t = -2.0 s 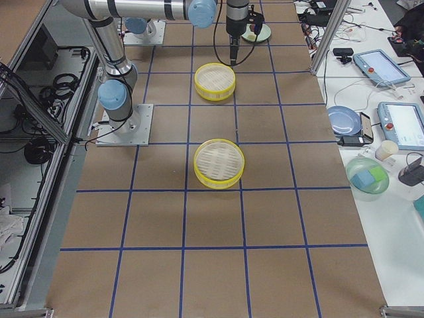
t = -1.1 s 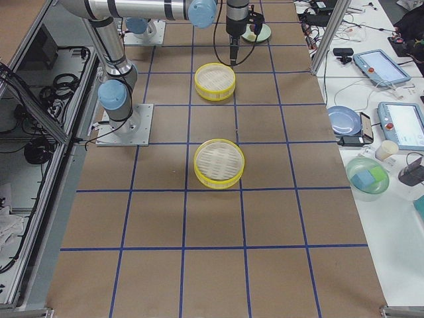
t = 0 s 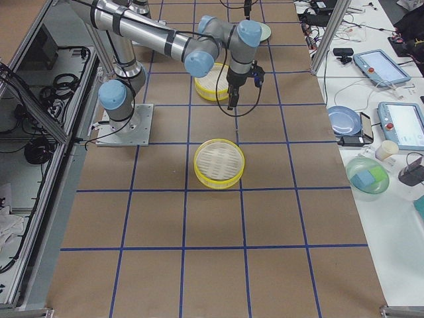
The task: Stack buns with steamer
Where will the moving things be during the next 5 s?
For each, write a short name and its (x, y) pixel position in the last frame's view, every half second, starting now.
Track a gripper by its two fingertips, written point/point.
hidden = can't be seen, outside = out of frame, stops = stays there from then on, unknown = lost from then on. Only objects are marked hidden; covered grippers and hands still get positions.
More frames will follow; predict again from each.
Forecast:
yellow steamer tray: (219, 164) (219, 164) (219, 164) (218, 162) (217, 156) (216, 149) (215, 142) (219, 123) (224, 104) (223, 92) (220, 84)
white bun: hidden hidden (253, 35) (253, 35) (250, 37) (247, 39) (237, 52) hidden hidden hidden hidden
left gripper: (230, 110)/(234, 106) (233, 156)/(232, 152) (234, 188)/(230, 184) (231, 189)/(229, 184) (231, 181)/(228, 177) (230, 173)/(228, 170) (229, 165)/(227, 162) (231, 144)/(230, 141) (233, 124)/(232, 120) (231, 110)/(230, 106) (226, 100)/(225, 97)
right gripper: (247, 20)/(247, 17) (251, 30)/(250, 26) (253, 36)/(253, 33) (253, 37)/(253, 33) (251, 37)/(250, 34) (248, 38)/(248, 35) (238, 51)/(237, 48) (228, 60)/(228, 58) (218, 70)/(218, 67) (220, 64)/(220, 61) (229, 47)/(230, 44)

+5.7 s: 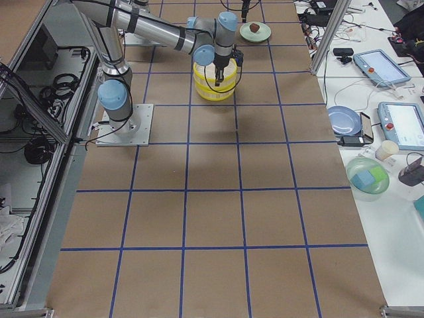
brown bun: (254, 27) (254, 27) (254, 27) (254, 27) (254, 24) (253, 17) (247, 17) (232, 28) (221, 39) (212, 49) (209, 52)
left gripper: (218, 85)/(218, 83) (218, 86)/(218, 84) (219, 87)/(219, 84) (219, 87)/(219, 84) (221, 85)/(221, 81) (227, 78)/(226, 74) (232, 69)/(231, 65) (235, 55)/(235, 52) (236, 51)/(236, 48) stops
right gripper: (244, 22)/(244, 19) (247, 25)/(249, 22) (250, 28)/(253, 25) (252, 29)/(256, 26) (252, 25)/(255, 22) (251, 18)/(254, 15) (245, 18)/(248, 15) (231, 28)/(233, 26) (221, 39)/(223, 36) (212, 50)/(214, 46) (210, 53)/(212, 50)

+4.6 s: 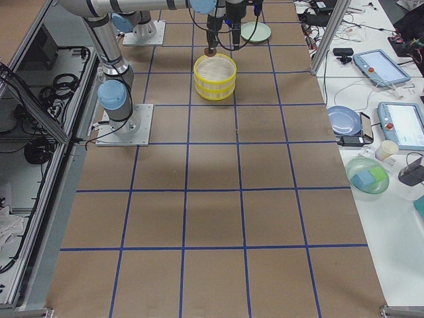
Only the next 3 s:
brown bun: (210, 52) (209, 52) (209, 55) (210, 62) (210, 67) stops
right gripper: (210, 52)/(212, 49) (210, 53)/(212, 50) (211, 50)/(214, 47) (218, 42)/(219, 38) (222, 36)/(223, 32) outside outside

